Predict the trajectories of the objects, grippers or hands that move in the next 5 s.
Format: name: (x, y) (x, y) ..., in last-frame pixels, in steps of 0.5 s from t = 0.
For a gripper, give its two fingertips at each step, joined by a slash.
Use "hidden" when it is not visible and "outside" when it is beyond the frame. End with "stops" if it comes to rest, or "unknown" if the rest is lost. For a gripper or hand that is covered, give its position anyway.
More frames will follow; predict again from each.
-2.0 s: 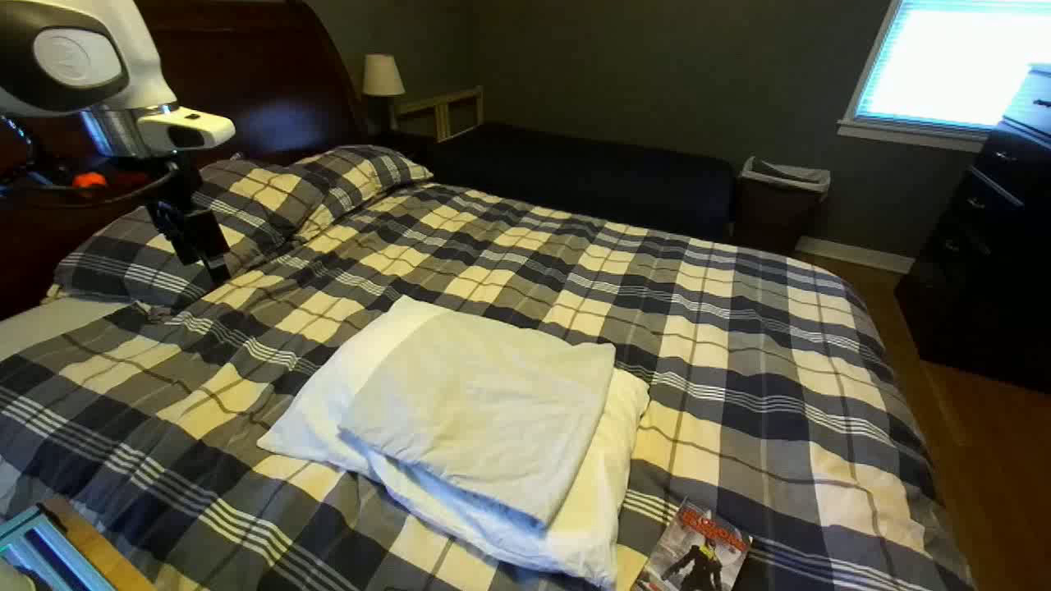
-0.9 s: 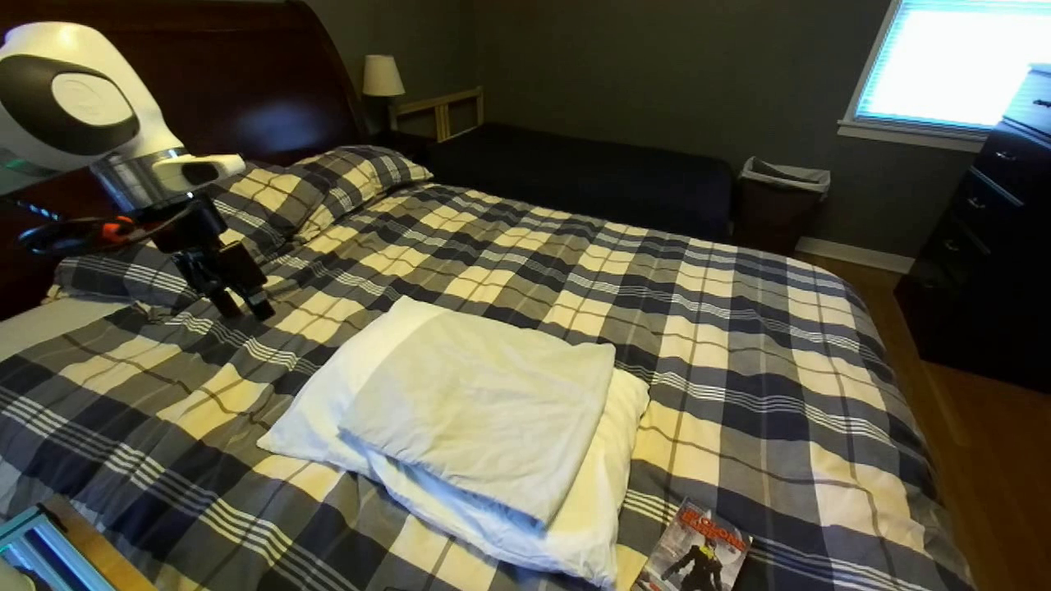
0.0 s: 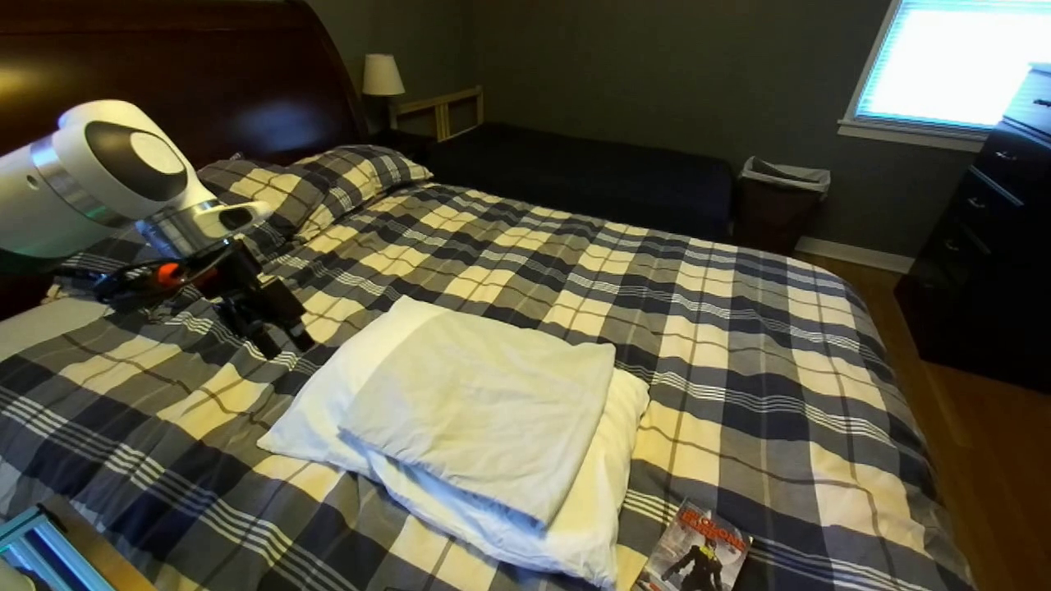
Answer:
gripper: (310, 346)/(279, 354) (333, 370)/(300, 383) (346, 387)/(315, 400) (349, 401)/(320, 412) (356, 411)/(330, 420) (357, 422)/(345, 426) (354, 423)/(353, 423) (367, 410)/(366, 410) (397, 393)/(397, 393) (400, 392)/(400, 392) (390, 383)/(389, 383)

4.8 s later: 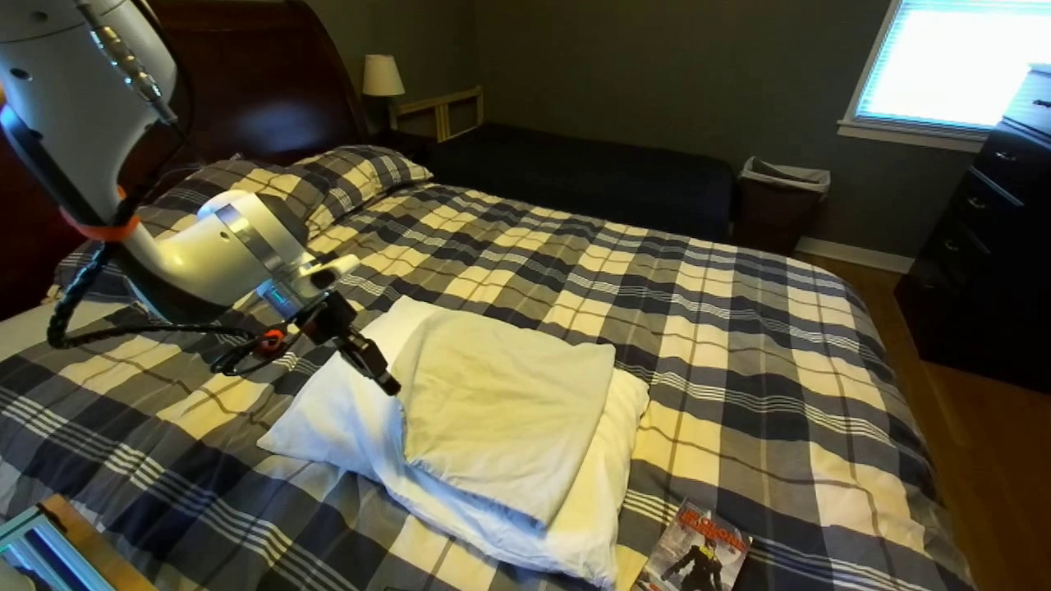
light grey pillowcase: (498, 410) (495, 409) (504, 412) (505, 414) (506, 415) (507, 417) (509, 417) (518, 420) (529, 424) (539, 427) (545, 427)
gripper: (397, 388)/(396, 388) (389, 382)/(387, 382) (435, 396)/(434, 396) (475, 407)/(474, 406) (483, 410)/(483, 409) (538, 449)/(538, 447) (584, 442)/(584, 440) (647, 453)/(647, 451) (660, 459)/(660, 456) (694, 449)/(694, 446) (709, 438)/(709, 436)

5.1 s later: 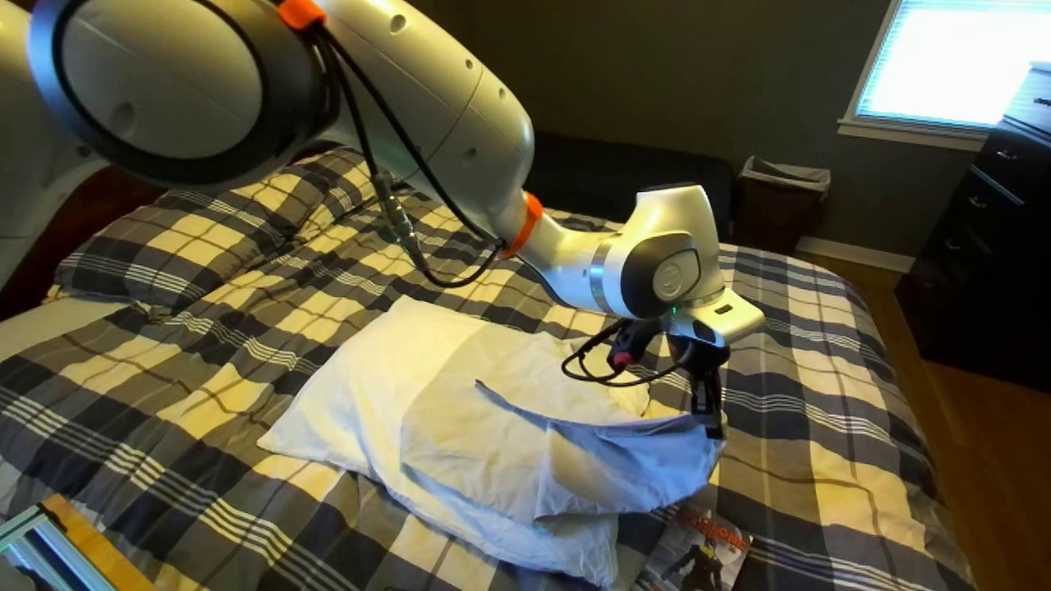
gripper: (717, 438)/(717, 435) (745, 442)/(743, 428) (709, 432)/(689, 400) (639, 433)/(607, 401) (580, 414)/(544, 386) (579, 411)/(542, 385) (561, 400)/(522, 381) (541, 387)/(501, 374) (529, 384)/(488, 377) (525, 392)/(496, 389) (521, 393)/(505, 391)

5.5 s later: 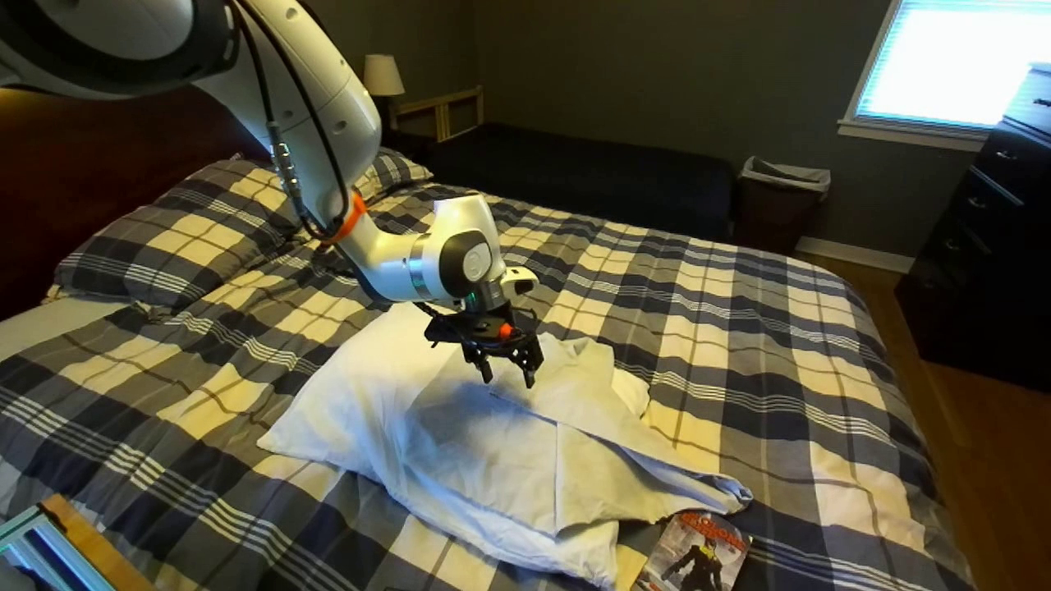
gripper: (530, 384)/(491, 381) (525, 387)/(488, 384) (515, 394)/(502, 392) (542, 380)/(541, 379) (579, 364)/(578, 364) (604, 350)/(603, 349) (647, 341)/(646, 340) (672, 327)/(671, 326) (714, 330)/(713, 329) (736, 333)/(735, 332) (704, 332)/(691, 317)

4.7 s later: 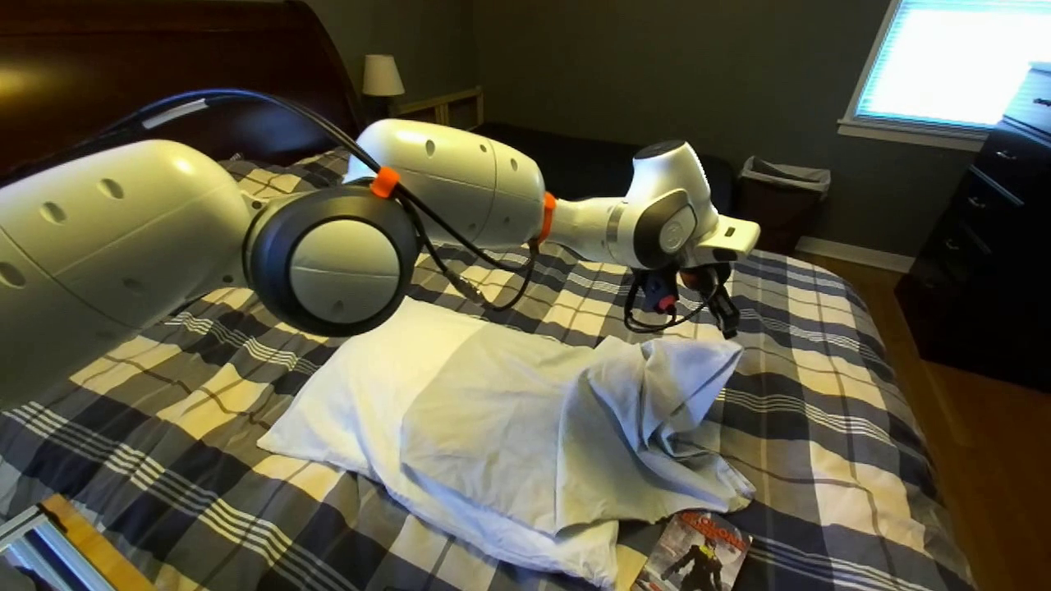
gripper: (733, 337)/(727, 329) (674, 331)/(654, 310) (620, 356)/(590, 332) (588, 372)/(556, 348) (580, 373)/(544, 354) (533, 355)/(494, 349) (503, 346)/(462, 345) (490, 349)/(449, 351) (484, 355)/(443, 357) (484, 359)/(444, 362) (482, 364)/(452, 366)

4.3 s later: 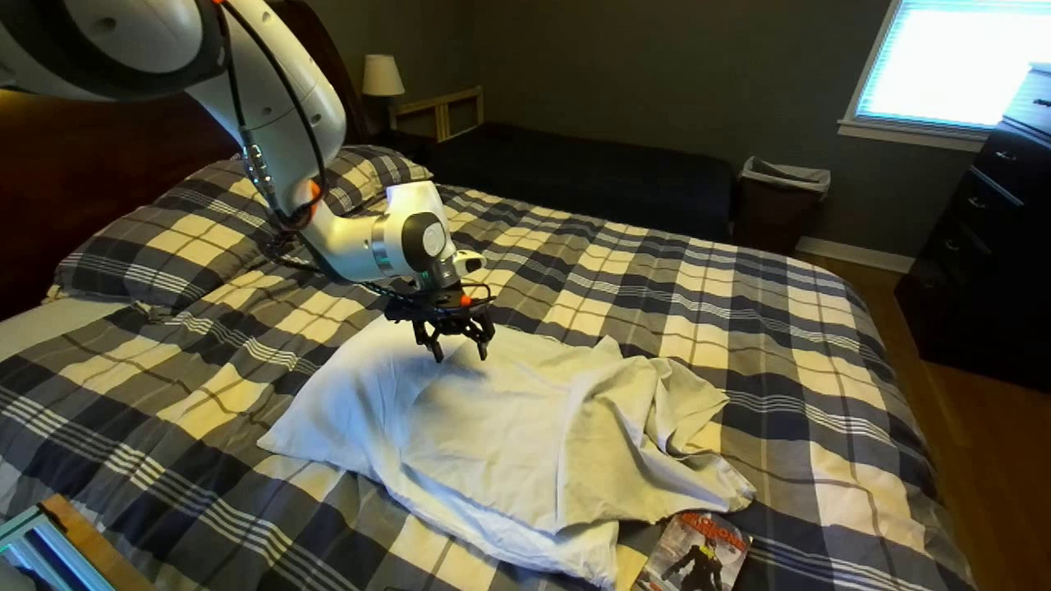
light grey pillowcase: (571, 430) (571, 430) (570, 429) (570, 428) (565, 424) (562, 420) (559, 418) (551, 412) (542, 409) (533, 406) (527, 405)
gripper: (484, 356)/(443, 359) (485, 361)/(446, 364) (474, 367)/(456, 368) (451, 363)/(451, 363) (439, 351)/(439, 351) (431, 345)/(431, 345) (425, 342)/(425, 342) (395, 338)/(395, 338) (382, 326)/(381, 326) (359, 321)/(358, 322) (350, 319)/(349, 319)

